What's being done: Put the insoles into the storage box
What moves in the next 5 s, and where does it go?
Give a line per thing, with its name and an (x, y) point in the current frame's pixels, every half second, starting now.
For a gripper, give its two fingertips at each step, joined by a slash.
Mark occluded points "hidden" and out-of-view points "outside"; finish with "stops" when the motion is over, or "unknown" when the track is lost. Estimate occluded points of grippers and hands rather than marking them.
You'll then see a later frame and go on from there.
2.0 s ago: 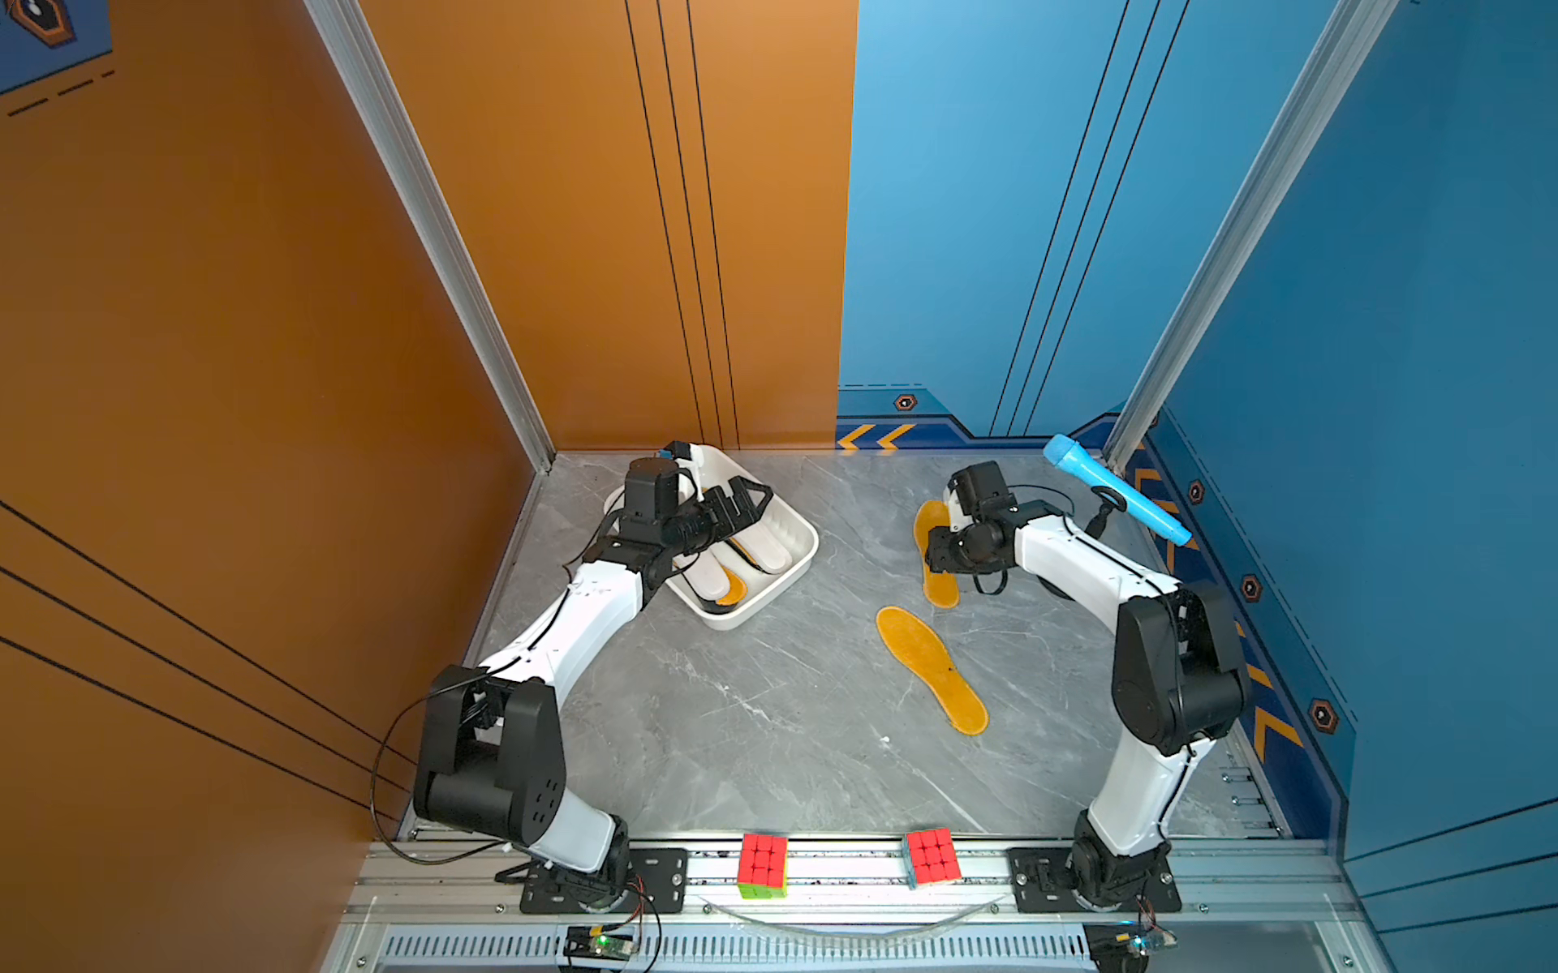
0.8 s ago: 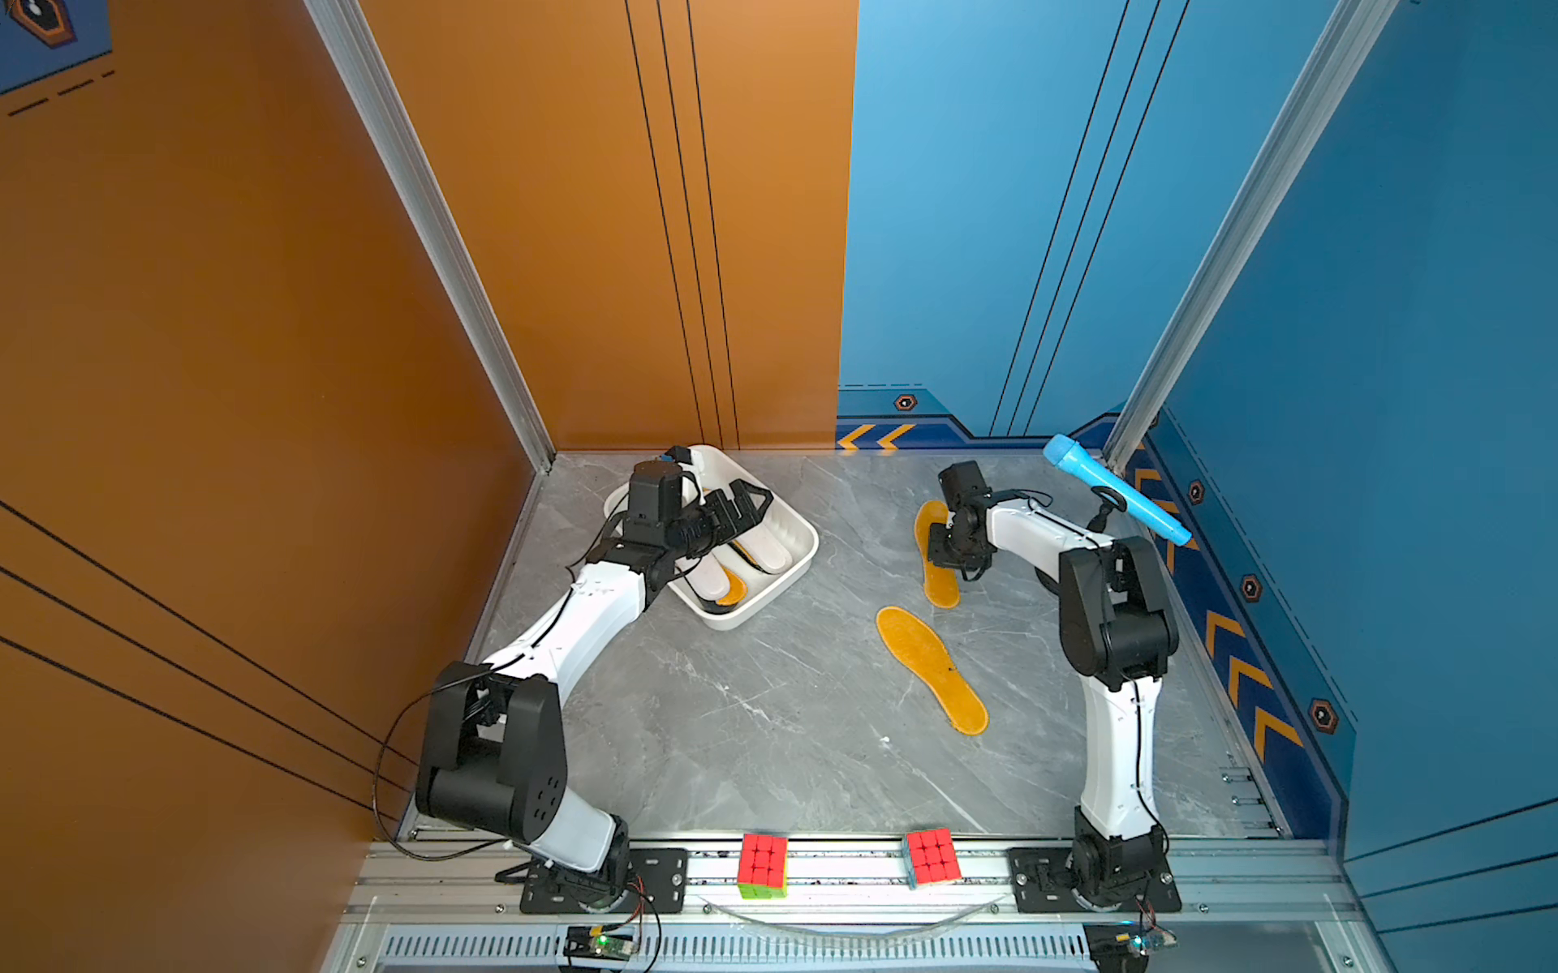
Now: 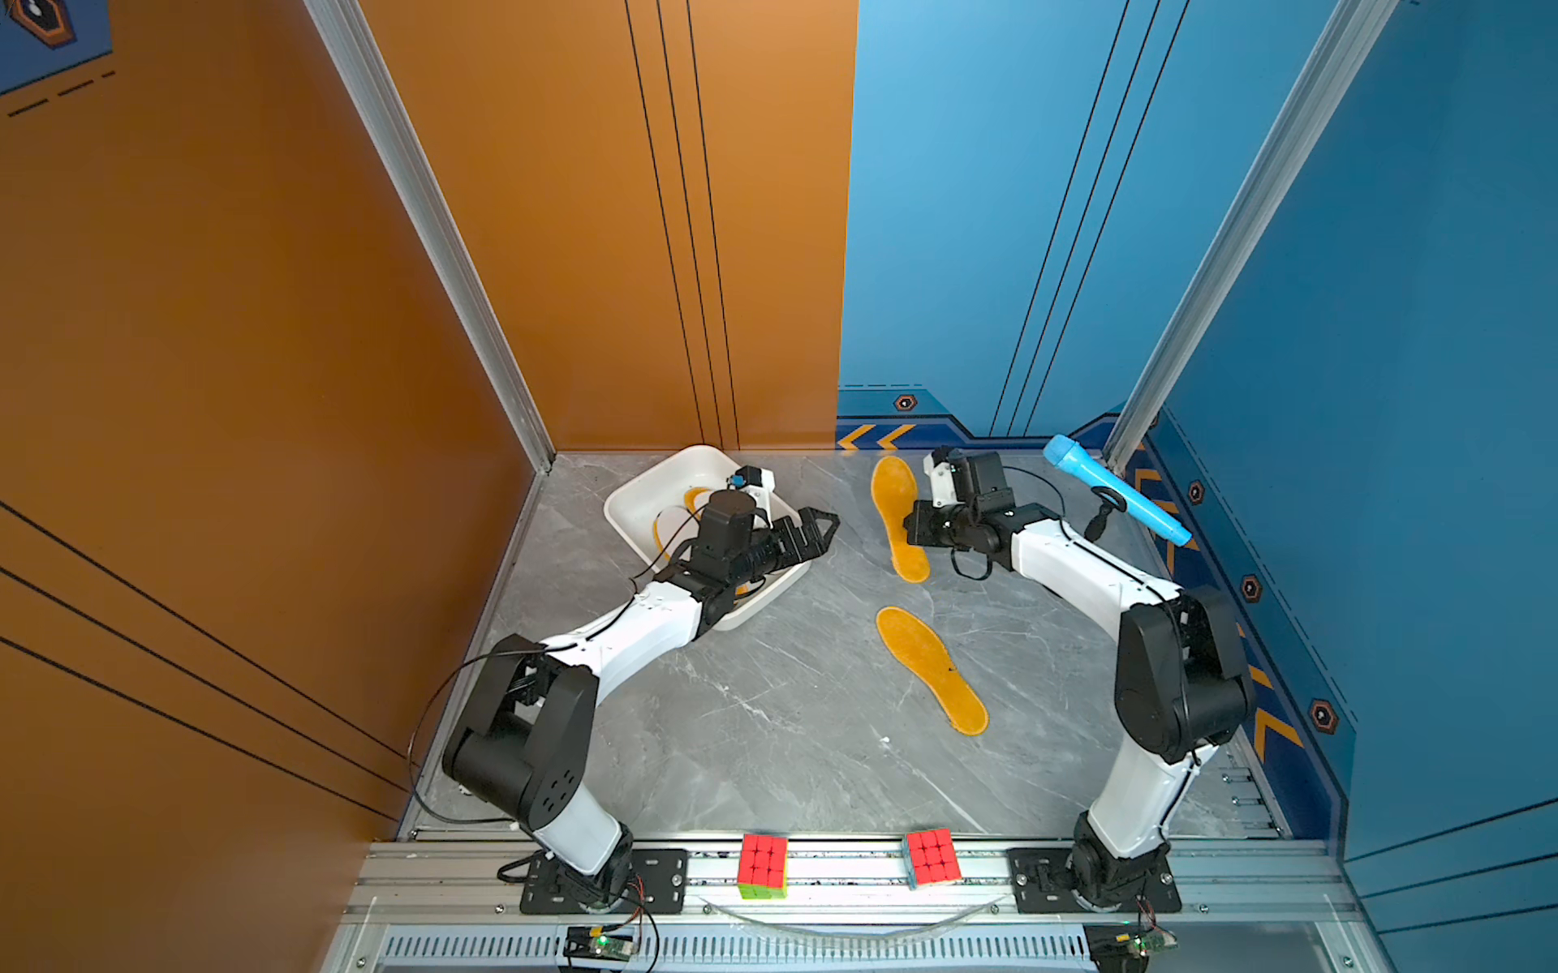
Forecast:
orange insole: (898, 516) (851, 523) (831, 523) (819, 523) (758, 532) (716, 526) (691, 525) (689, 532) (690, 543) stops
robot's left gripper: (793, 535)/(835, 519) (810, 528)/(839, 516) (813, 520)/(824, 515) (817, 519)/(819, 518) (734, 512)/(735, 510) (677, 510)/(678, 508) (680, 519)/(681, 518) (677, 521)/(678, 519) (679, 532)/(680, 531) stops
robot's right gripper: (906, 523)/(907, 523) (850, 529)/(851, 529) (839, 531)/(840, 531) (839, 533)/(840, 532) (850, 521)/(861, 519) (861, 525)/(871, 524) (865, 525)/(876, 525) stops

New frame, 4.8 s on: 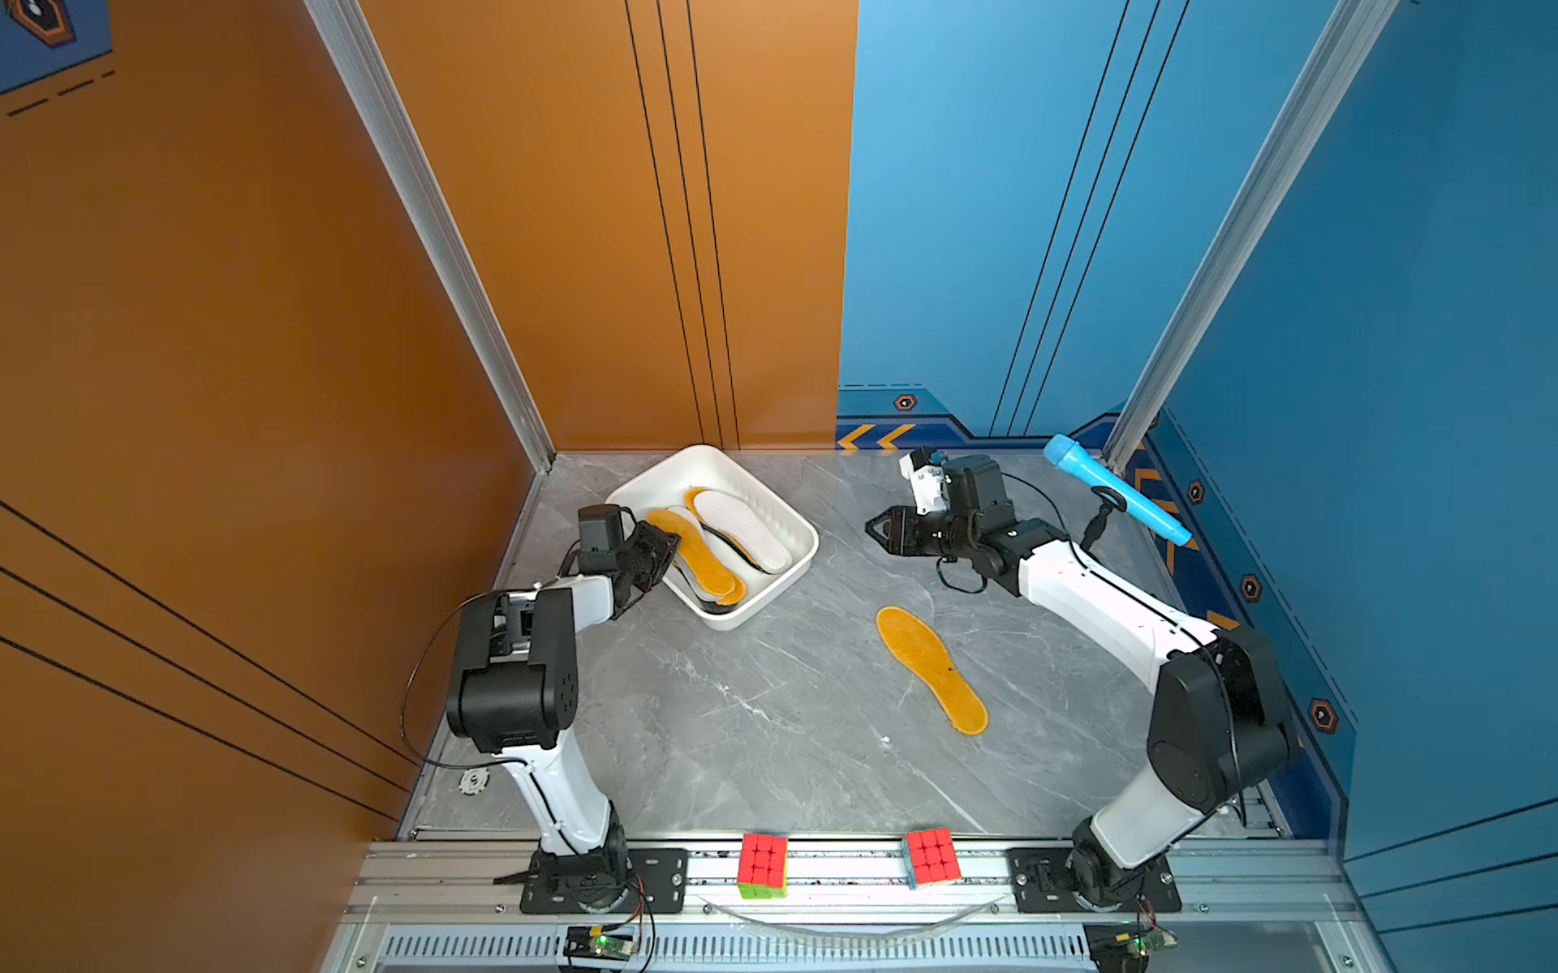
orange insole: (930, 669) (930, 669) (930, 669) (930, 669) (930, 669) (930, 669) (930, 670) (929, 669) (900, 604) (866, 543) (845, 522)
robot's left gripper: (675, 544)/(678, 537) (672, 545)/(678, 533) (665, 536)/(672, 524) (657, 542)/(666, 528) (653, 526)/(665, 509) (687, 534)/(710, 507) (692, 538)/(722, 502) (704, 543)/(735, 507) (739, 540)/(775, 510) (783, 527)/(818, 505) (804, 516)/(834, 502)
robot's right gripper: (867, 527)/(884, 528) (866, 529)/(885, 530) (867, 529)/(887, 530) (872, 532)/(892, 534) (893, 555)/(917, 557) (916, 611)/(942, 610) (929, 654)/(954, 650) (934, 655)/(938, 655) (908, 600)/(909, 600) (870, 508)/(872, 508) (855, 515)/(856, 515)

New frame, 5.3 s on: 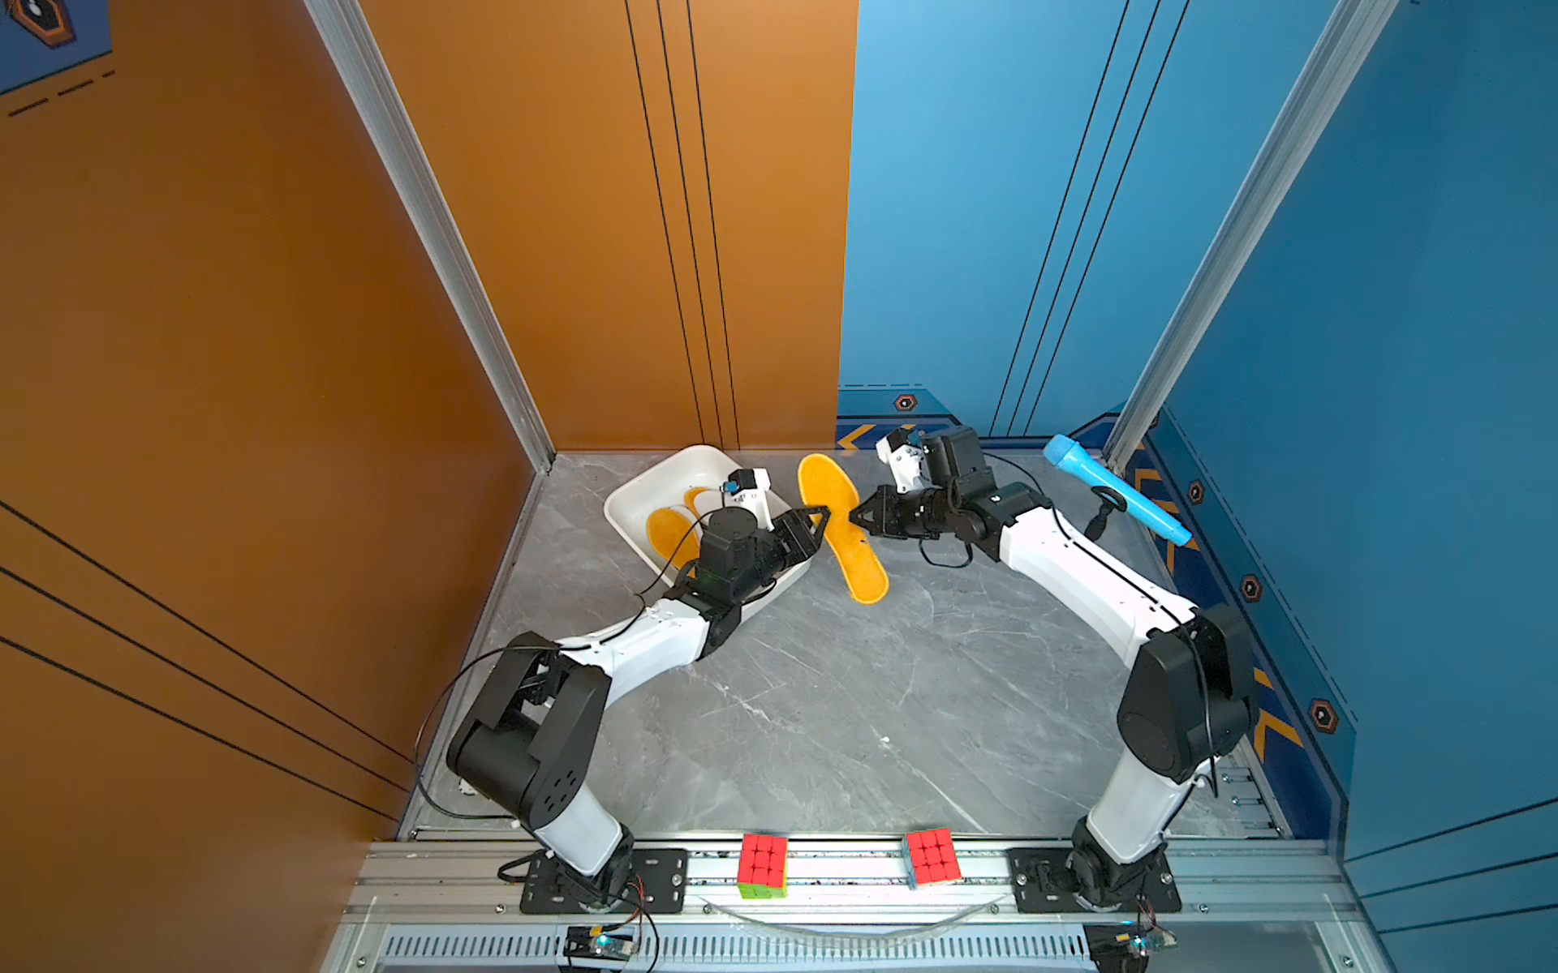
orange insole: (840, 525) (840, 523) (780, 497) (743, 482) (738, 493) (742, 505) (738, 510) (739, 505) (740, 504) (747, 523) (744, 523)
robot's left gripper: (812, 518)/(828, 511) (821, 515)/(822, 514) (765, 488)/(766, 487) (720, 480)/(721, 478) (723, 478)/(723, 476) (725, 493)/(725, 492) (720, 497)/(721, 496) (725, 487)/(725, 485) (723, 484)/(724, 482) (730, 509)/(731, 507) (725, 510)/(726, 508)
robot's right gripper: (852, 517)/(854, 517) (852, 517)/(854, 517) (852, 510)/(864, 512) (869, 514)/(882, 517) (876, 521)/(888, 524) (882, 520)/(895, 523) stops

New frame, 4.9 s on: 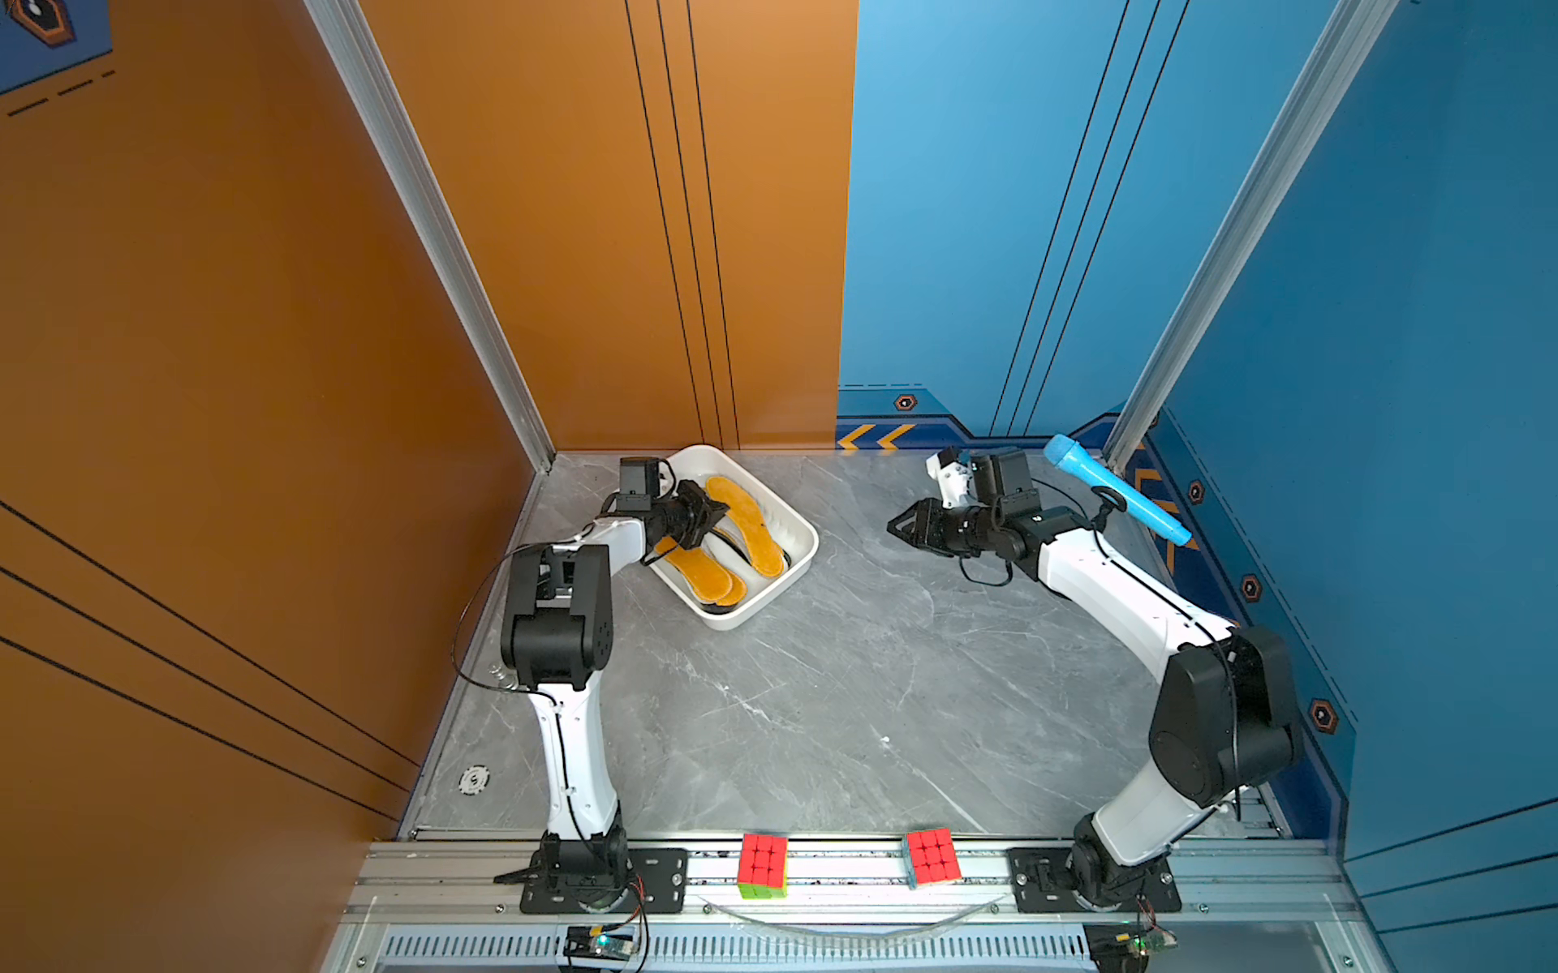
robot's left gripper: (727, 508)/(728, 507) (721, 512)/(724, 503) (718, 515)/(722, 503) (707, 519)/(714, 504) (695, 486)/(704, 469) (704, 516)/(740, 488) (564, 594)/(626, 566) (531, 637)/(589, 603) (546, 631)/(605, 606) (561, 622)/(618, 601) (614, 584)/(672, 580)
robot's right gripper: (890, 527)/(902, 531) (891, 526)/(904, 531) (890, 525)/(905, 531) (889, 526)/(906, 532) (889, 536)/(908, 541) (889, 551)/(911, 548) (972, 565)/(997, 562) (1001, 574)/(1028, 573) (1010, 586)/(1056, 589) stops

